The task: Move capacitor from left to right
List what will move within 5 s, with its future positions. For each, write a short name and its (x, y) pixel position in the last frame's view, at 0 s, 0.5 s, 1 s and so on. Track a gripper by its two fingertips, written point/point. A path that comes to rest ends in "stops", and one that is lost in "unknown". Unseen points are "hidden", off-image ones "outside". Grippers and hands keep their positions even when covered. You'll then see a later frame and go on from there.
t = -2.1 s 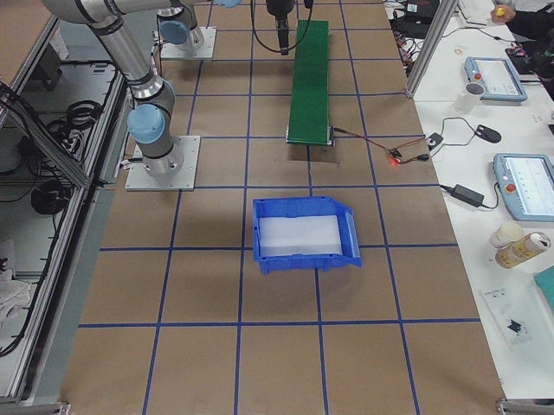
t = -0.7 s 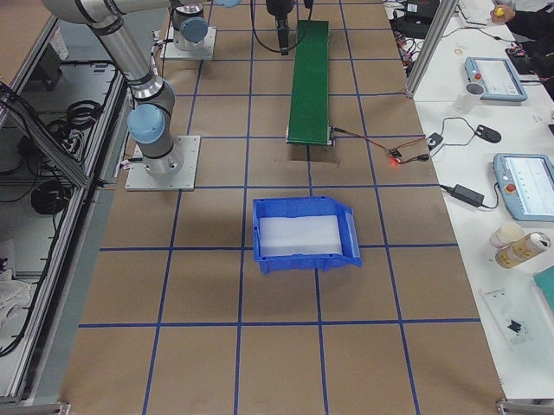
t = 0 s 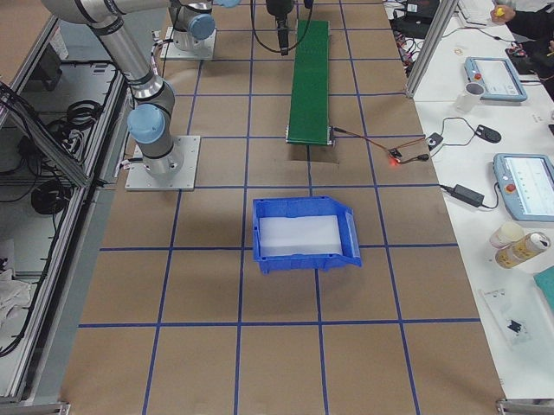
robot's left gripper: outside outside outside/(294, 6) (295, 1)/(293, 8) (294, 2)/(292, 9) (291, 4)/(289, 10) (290, 5)/(289, 9) (290, 4)/(289, 7) outside (302, 0)/(302, 4) (307, 19)/(307, 22)

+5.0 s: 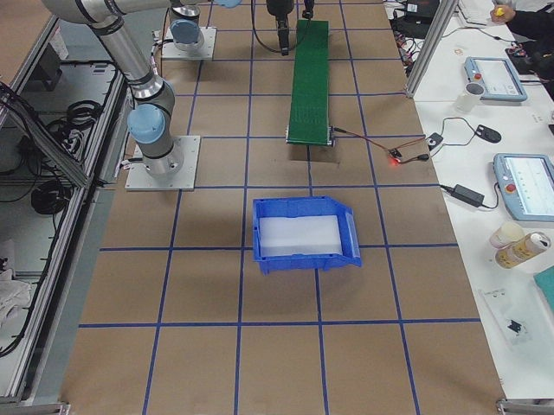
small dark capacitor: (308, 16) (312, 23) (315, 29) (317, 29) (319, 31) (318, 37) (318, 41) hidden hidden hidden hidden
robot's left gripper: (307, 19)/(307, 23) (311, 31)/(311, 35) (314, 32)/(314, 36) (318, 32)/(318, 36) (318, 32)/(318, 36) (318, 30)/(318, 35) (314, 20)/(315, 29) (300, 1)/(301, 12) outside outside outside
robot's right gripper: (285, 37)/(286, 55) (285, 37)/(286, 55) (285, 37)/(286, 55) (285, 37)/(286, 55) (285, 37)/(286, 55) (285, 37)/(286, 55) (287, 42)/(288, 60) (304, 68)/(307, 86) (313, 89)/(315, 107) (309, 97)/(312, 116) (308, 103)/(310, 123)

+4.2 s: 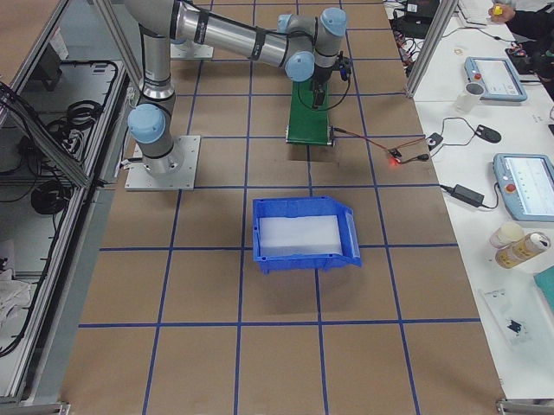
small dark capacitor: hidden hidden hidden (314, 123) (314, 120) (314, 118) (314, 116) (315, 114) (317, 132) (319, 154) (319, 176)
robot's right gripper: (312, 91)/(314, 109) (308, 100)/(311, 119) (308, 103)/(310, 124) (311, 103)/(311, 123) (313, 103)/(312, 123) (314, 101)/(312, 121) (316, 95)/(312, 114) (314, 99)/(313, 115) (315, 111)/(315, 117) (322, 126)/(323, 132) (314, 179)/(319, 186)

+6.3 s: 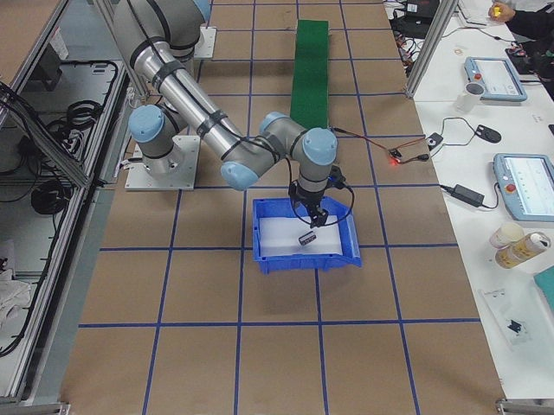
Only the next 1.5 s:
robot's right gripper: (297, 210)/(312, 227) (297, 129)/(313, 148) (291, 55)/(300, 71) (283, 37)/(288, 53)

